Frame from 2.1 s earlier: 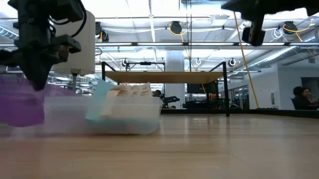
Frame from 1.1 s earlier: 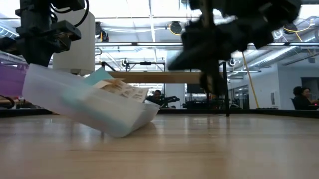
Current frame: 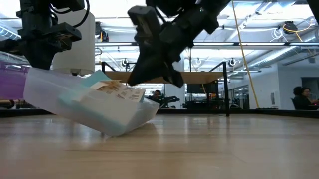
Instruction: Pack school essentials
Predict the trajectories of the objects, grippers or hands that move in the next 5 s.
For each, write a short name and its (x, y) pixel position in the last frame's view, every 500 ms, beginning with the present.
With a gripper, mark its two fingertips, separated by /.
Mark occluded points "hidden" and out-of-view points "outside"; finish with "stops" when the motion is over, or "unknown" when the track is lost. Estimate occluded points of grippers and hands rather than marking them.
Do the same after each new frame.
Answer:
translucent pencil box with purple lid: (62, 93) (63, 91) (67, 83) (71, 76) (76, 83) (79, 89) (80, 93) (81, 99) (82, 104) stops
teal card: (99, 101) (107, 105) (107, 104) (106, 104) (98, 112) (92, 117) stops
printed beige packet: (112, 101) (120, 105) (121, 106) (121, 106) (113, 110) (107, 112) stops
robot's left gripper: (43, 77)/(43, 77) (42, 72)/(42, 72) (54, 56)/(56, 55) (71, 34)/(73, 32) (103, 17)/(106, 14) (101, 20)/(104, 17) (95, 42)/(102, 36) (98, 8)/outside outside (78, 31)/(83, 16) (89, 46)/(93, 35)
robot's right gripper: (131, 92)/(131, 92) (131, 100)/(131, 100) (133, 101)/(133, 101) (133, 101)/(133, 101) (133, 102)/(133, 102) (133, 93)/(133, 93) (159, 80)/(159, 80) (199, 44)/(199, 44) (178, 8)/(178, 8) (149, 68)/(149, 68) (139, 85)/(139, 85)

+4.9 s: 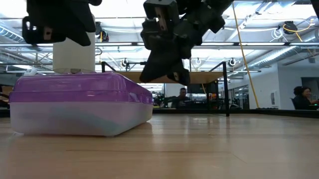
robot's left gripper: (85, 45)/(89, 34) (114, 59)/(117, 51) (116, 77)/(121, 68) (120, 48)/(124, 36) (102, 42)/(103, 34) (130, 60)/(131, 55) outside outside outside (119, 5)/(119, 1) (101, 16)/(101, 16)
robot's right gripper: (143, 87)/(143, 87) (134, 84)/(134, 84) (132, 95)/(132, 95) (135, 68)/(135, 68) (179, 13)/(179, 13) outside outside outside outside outside (232, 27)/(232, 27)

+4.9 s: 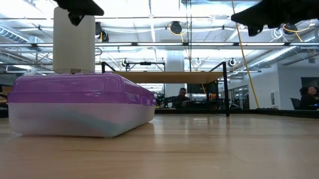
robot's left gripper: (104, 13)/(104, 12) (95, 29)/(95, 28) (90, 38)/(90, 38) (80, 37)/(80, 37) (77, 45)/(77, 45) (76, 43)/(76, 43) (74, 41)/(74, 41) (77, 44)/(77, 44) stops
robot's right gripper: (232, 23)/(232, 23) (238, 39)/(238, 39) (256, 37)/(256, 37) (262, 38)/(262, 38) (260, 41)/(260, 41) (263, 43)/(263, 43) (269, 48)/(269, 48) (268, 41)/(268, 41) (265, 45)/(265, 45) (256, 51)/(256, 51) (256, 54)/(256, 54)

